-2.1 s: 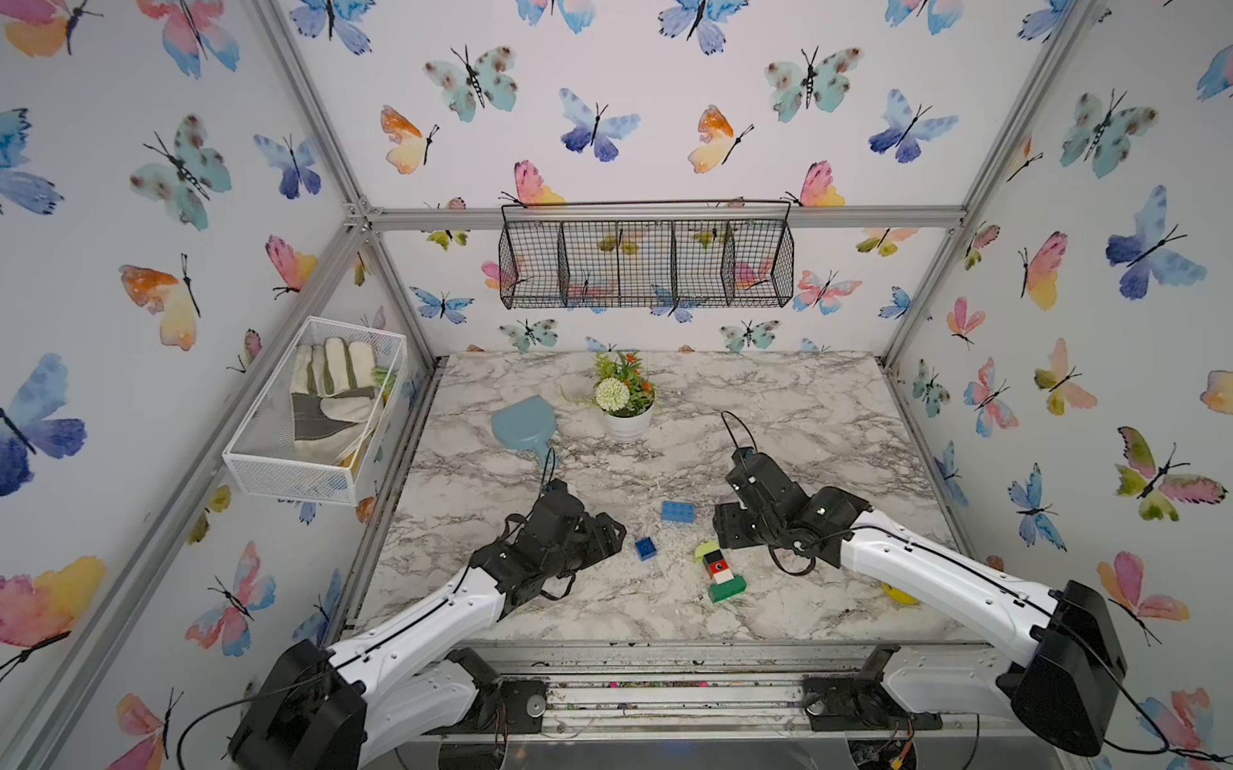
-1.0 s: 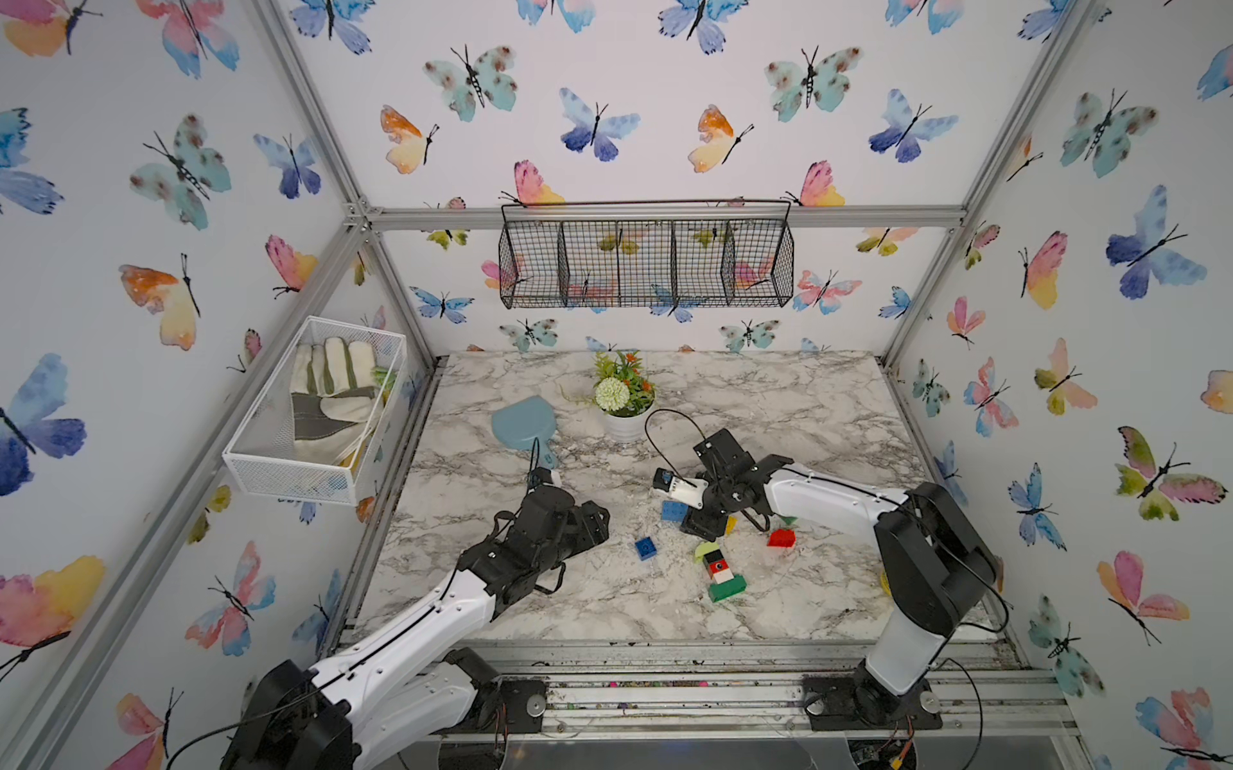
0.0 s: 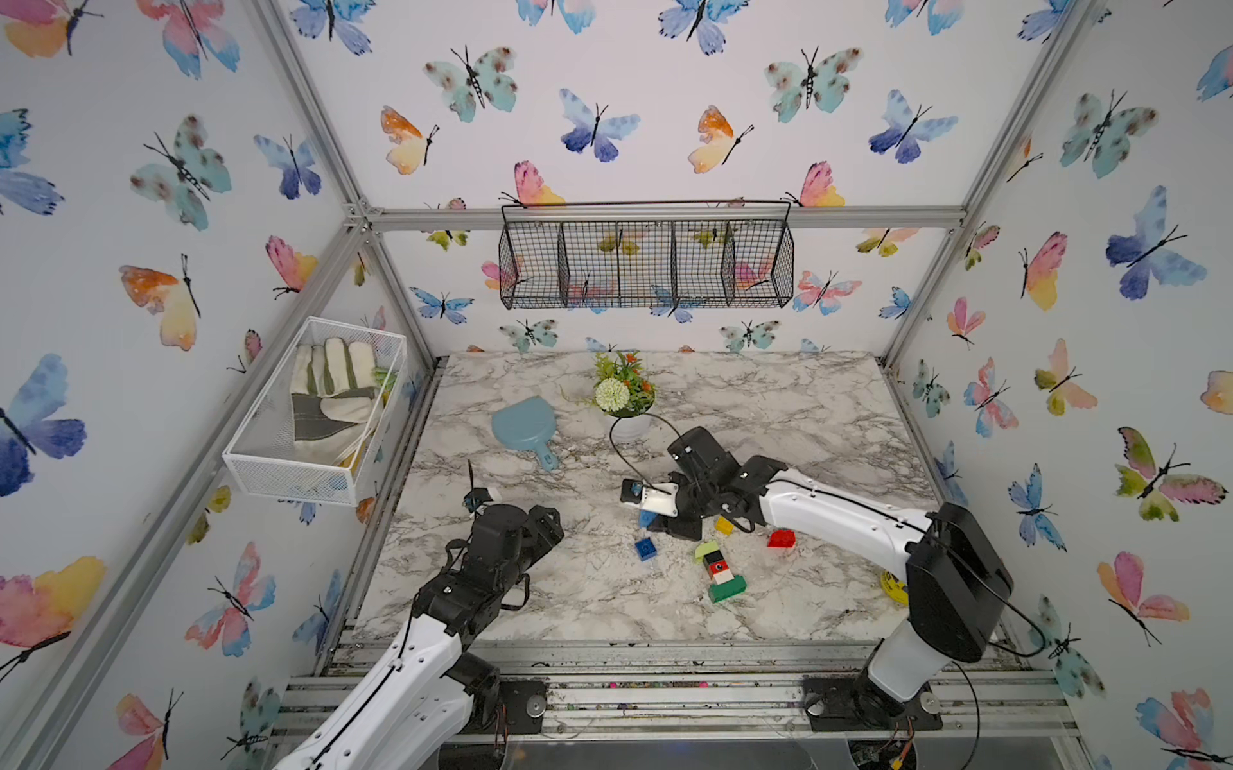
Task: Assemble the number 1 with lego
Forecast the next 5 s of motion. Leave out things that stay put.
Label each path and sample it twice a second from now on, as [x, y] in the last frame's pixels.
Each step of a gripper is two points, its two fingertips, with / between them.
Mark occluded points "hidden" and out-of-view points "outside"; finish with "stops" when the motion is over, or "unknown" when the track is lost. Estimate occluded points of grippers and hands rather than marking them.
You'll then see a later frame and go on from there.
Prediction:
light blue long lego brick: [655, 520] [626, 592] stops
dark blue square lego brick: [645, 549] hidden hidden hidden hidden hidden [647, 504] [641, 509] stops
robot's left gripper: [527, 536]/[555, 512] [515, 564]/[539, 536] [515, 568]/[539, 539] [518, 567]/[543, 538] [522, 562]/[545, 535] [523, 551]/[546, 526] [537, 467]/[572, 477] [596, 483]/[623, 540] [623, 482]/[643, 523] [627, 489]/[638, 512] [630, 495]/[640, 515]
robot's right gripper: [647, 526]/[648, 509] [616, 599]/[615, 582] [609, 599]/[611, 559] [623, 559]/[651, 535] [631, 547]/[653, 532] [638, 546]/[650, 538] [635, 500]/[644, 493] [639, 512]/[639, 506] [634, 507]/[633, 503] [631, 505]/[629, 502] [675, 455]/[693, 458]

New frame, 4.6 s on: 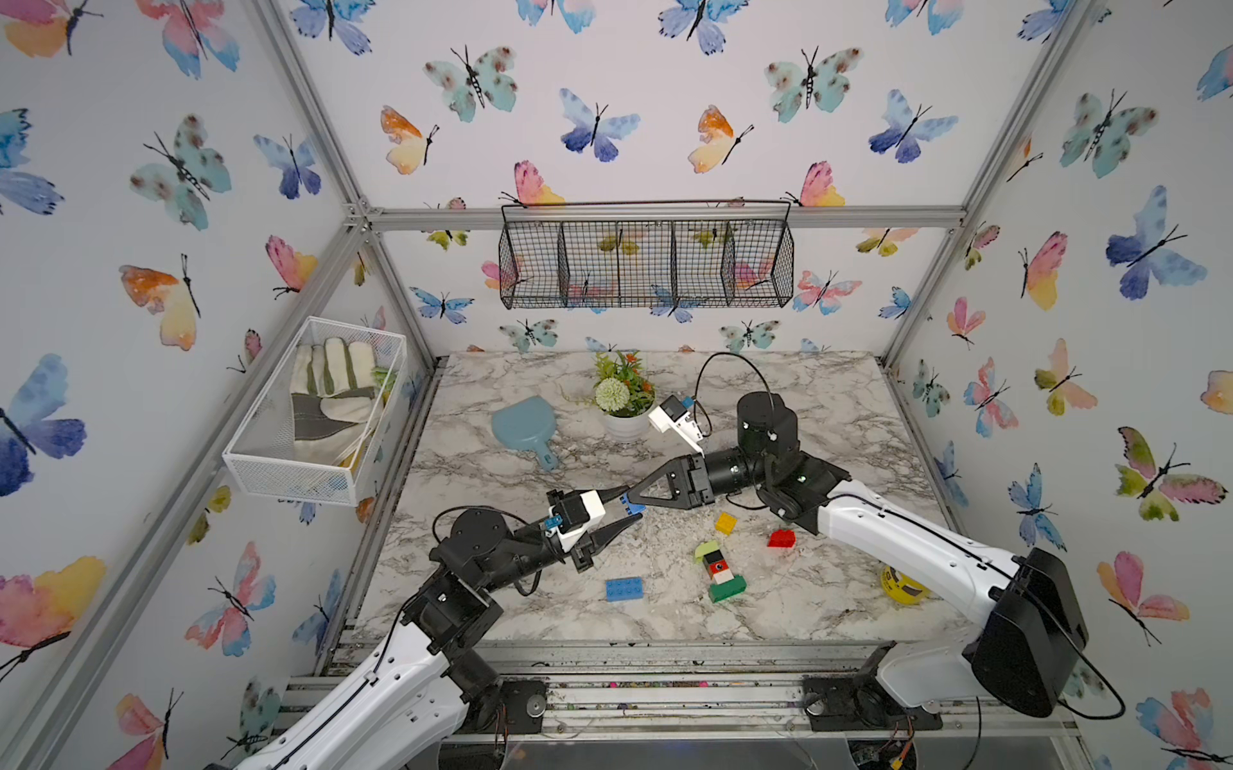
dark blue square lego brick: [632, 504] [632, 512] hidden hidden hidden hidden hidden hidden [624, 583] stops
robot's left gripper: [628, 490]/[639, 511] [630, 505]/[639, 523] [635, 566]/[641, 584] [624, 577]/[629, 595] [626, 575]/[630, 593] [624, 577]/[628, 595] [624, 575]/[629, 599] [629, 554]/[645, 607] [589, 525]/[631, 540] [581, 584]/[619, 573] [589, 597]/[620, 586]
robot's right gripper: [631, 504]/[630, 502] [706, 453]/[729, 458] [745, 481]/[776, 483] [752, 486]/[783, 489] [751, 489]/[782, 491] [750, 490]/[781, 493] [750, 492]/[781, 494] [751, 491]/[782, 493] [731, 506]/[750, 507] [652, 575]/[668, 572] [634, 585]/[648, 582]

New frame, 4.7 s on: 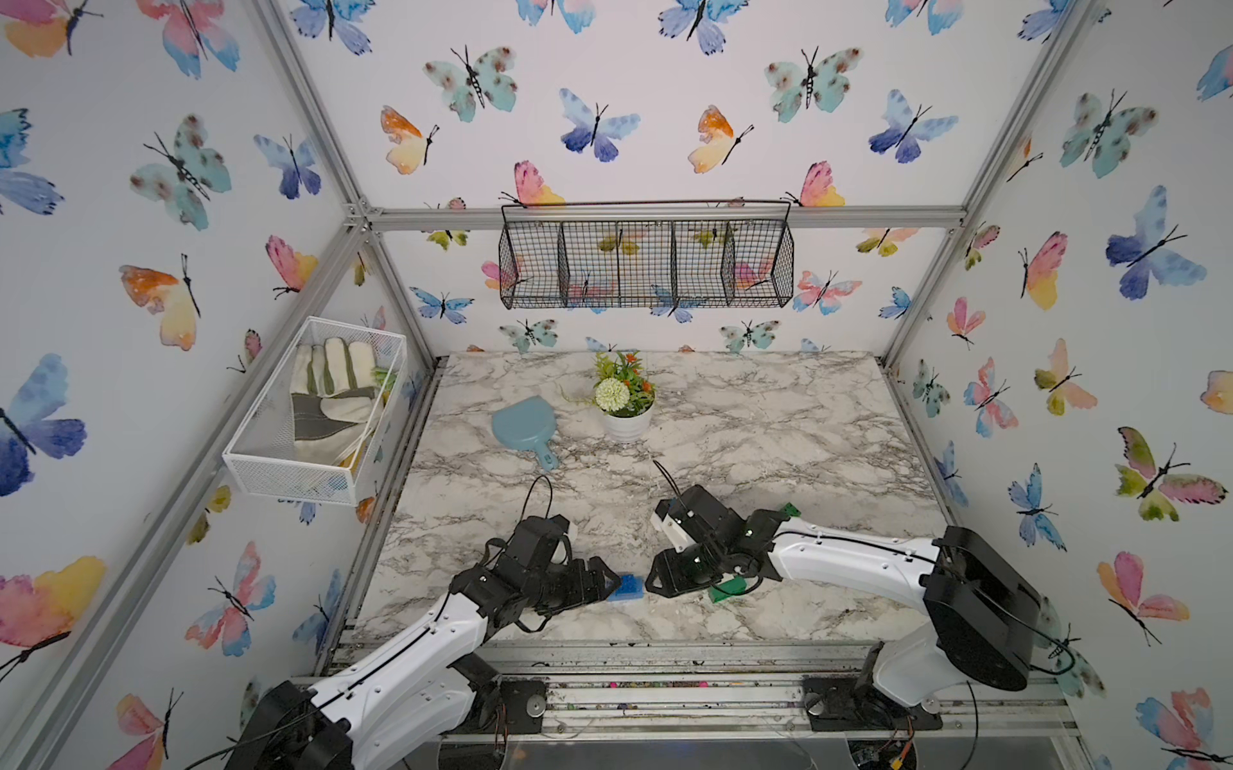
robot's left gripper: [584, 593]/[619, 581] [594, 596]/[622, 586] [596, 595]/[621, 586] [600, 594]/[621, 587] [603, 592]/[621, 587] [597, 593]/[622, 585] [592, 561]/[622, 554] [568, 541]/[599, 528] [562, 547]/[592, 532] stops
robot's right gripper: [645, 586]/[661, 583] [629, 582]/[641, 579] [623, 584]/[633, 581] [624, 585]/[631, 583] [624, 583]/[631, 582] [621, 583]/[635, 579] [648, 541]/[666, 536] [710, 521]/[734, 508] [720, 521]/[736, 500] [715, 527]/[726, 510] [718, 525]/[727, 513]

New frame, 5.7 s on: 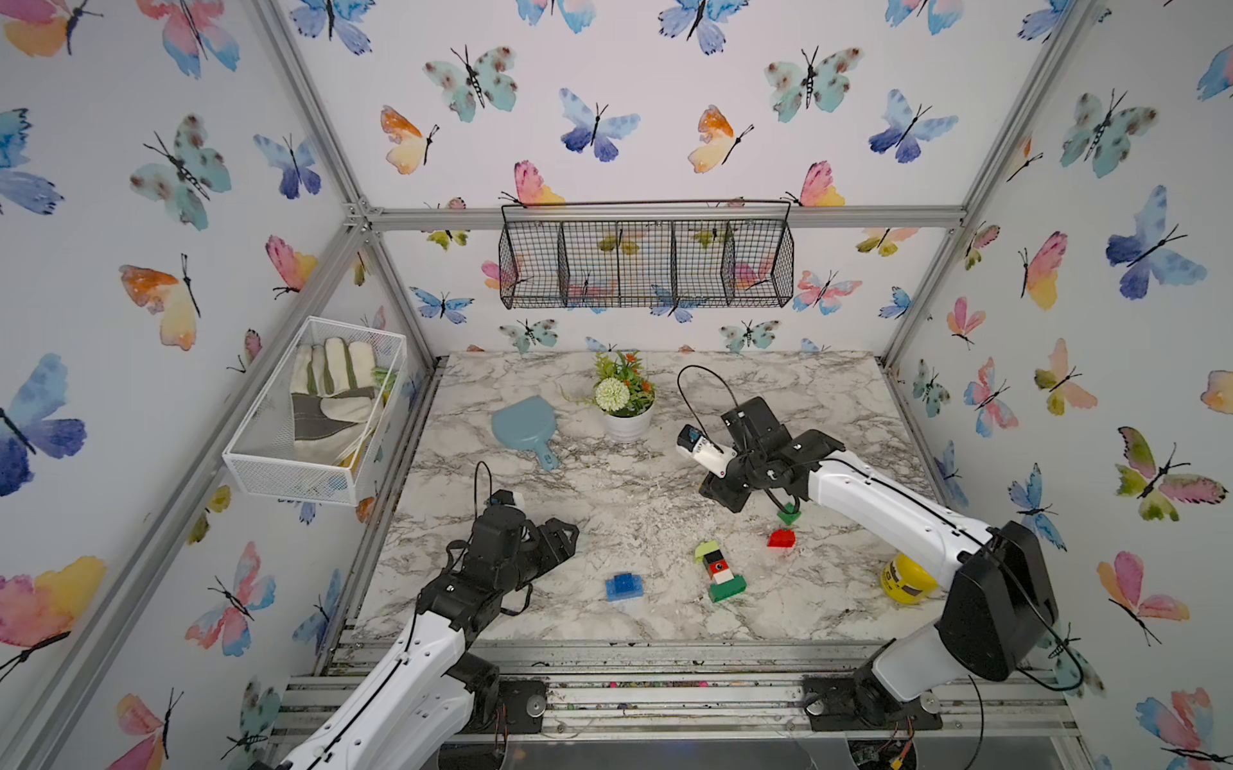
robot's left gripper: [548, 547]/[577, 530] [525, 558]/[547, 533] [514, 563]/[537, 537] [513, 565]/[536, 539] [513, 565]/[536, 539] [513, 565]/[536, 539] [513, 567]/[536, 541] [511, 563]/[536, 537] [564, 561]/[584, 545] [602, 587]/[618, 579] [609, 586]/[621, 579]
robot's right gripper: [700, 490]/[709, 476] [623, 574]/[621, 553] [614, 591]/[610, 573] [615, 588]/[612, 570] [617, 589]/[614, 571] [617, 591]/[614, 573] [619, 592]/[616, 574] [621, 612]/[616, 570] [633, 571]/[649, 555] [623, 584]/[637, 578] [621, 579]/[630, 577]

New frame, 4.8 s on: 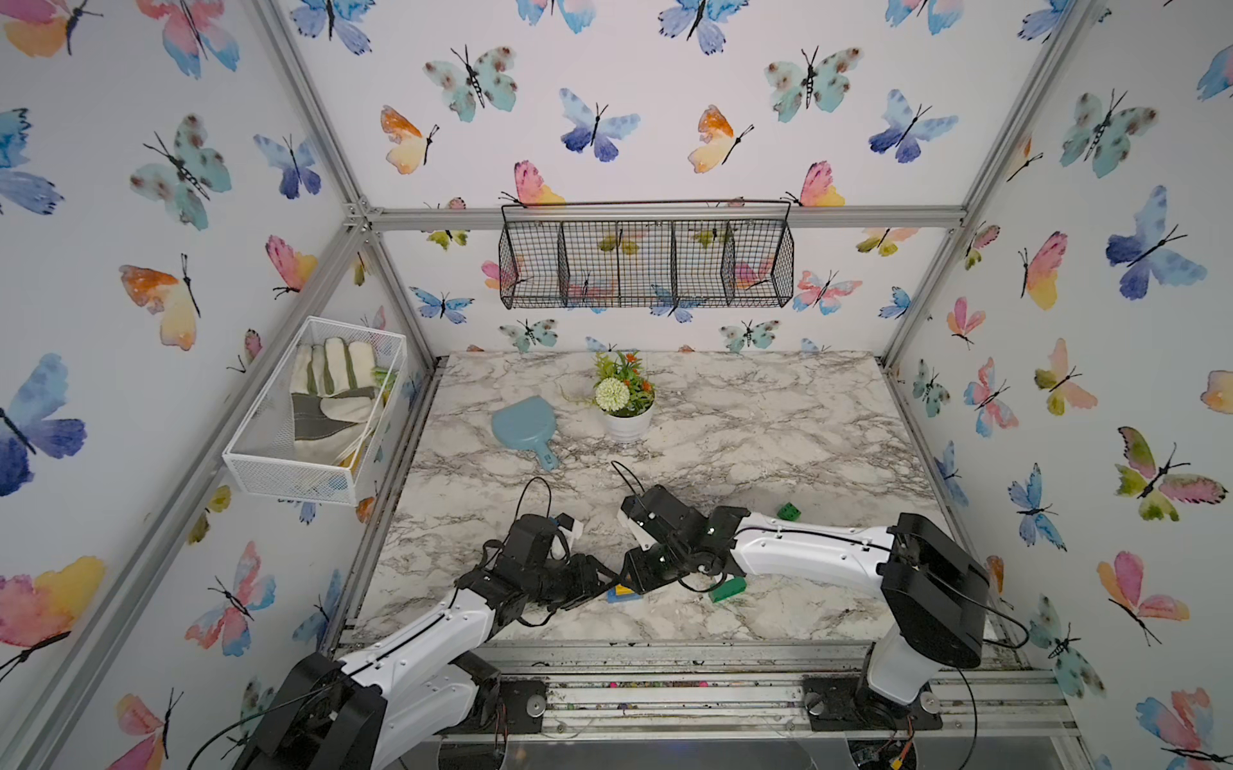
robot's left gripper: [606, 587]/[620, 580] [612, 583]/[621, 579] [609, 580]/[621, 575] [609, 581]/[623, 576] [610, 587]/[622, 582] [614, 586]/[622, 583] [611, 586]/[624, 582] [613, 548]/[630, 543] [590, 533]/[609, 526] [584, 540]/[603, 531] [583, 541]/[603, 532]
robot's right gripper: [618, 580]/[630, 576] [623, 579]/[630, 577] [617, 560]/[634, 555] [630, 555]/[645, 551] [627, 579]/[641, 576] [625, 582]/[637, 579] [623, 581]/[638, 578] [649, 533]/[668, 530] [760, 496]/[791, 493] [772, 503]/[803, 498] [760, 511]/[784, 508]

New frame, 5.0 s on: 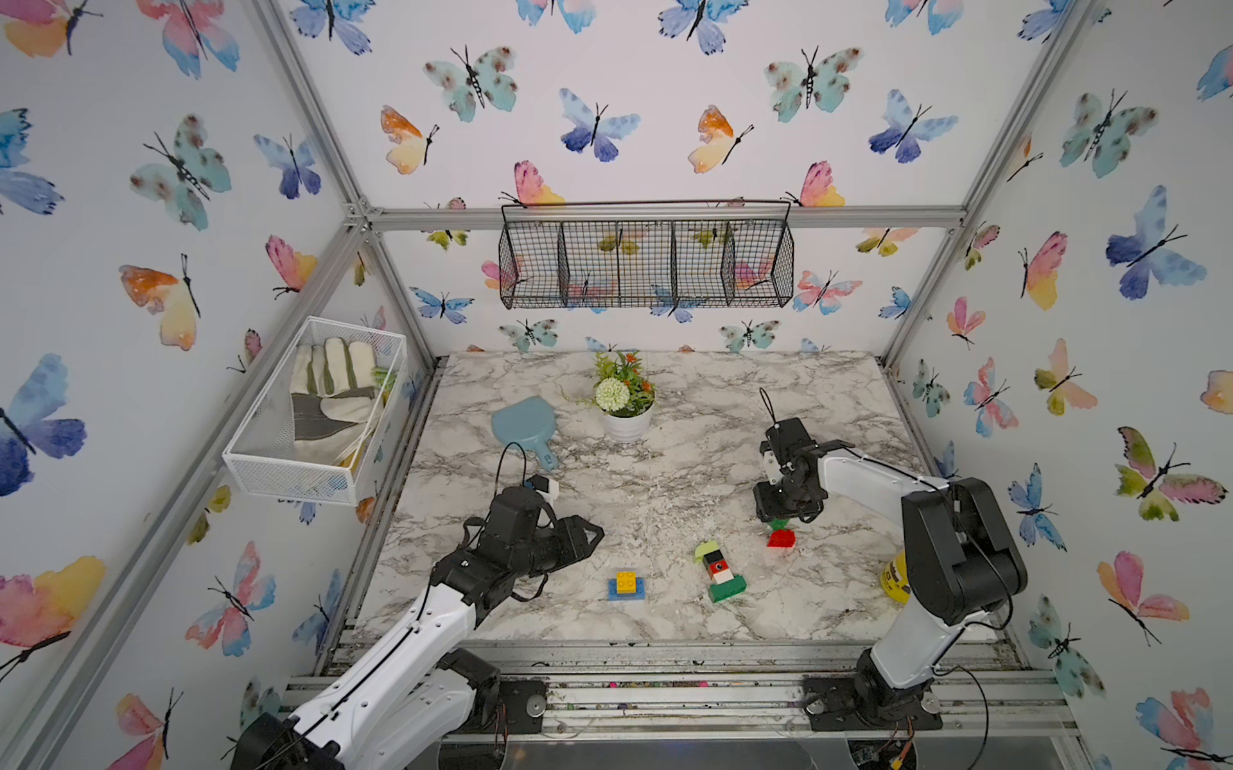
robot's left gripper: [583, 541]/[603, 532] [584, 540]/[603, 532] [583, 541]/[602, 533] [583, 541]/[602, 532] [583, 542]/[602, 533] [558, 555]/[573, 540] [534, 571]/[547, 552] stops
robot's right gripper: [760, 511]/[784, 508] [766, 514]/[792, 511] [767, 523]/[791, 520] [771, 519]/[793, 515] [773, 509]/[789, 507] [697, 497]/[708, 487] [620, 580]/[624, 561] [618, 586]/[619, 567] stops

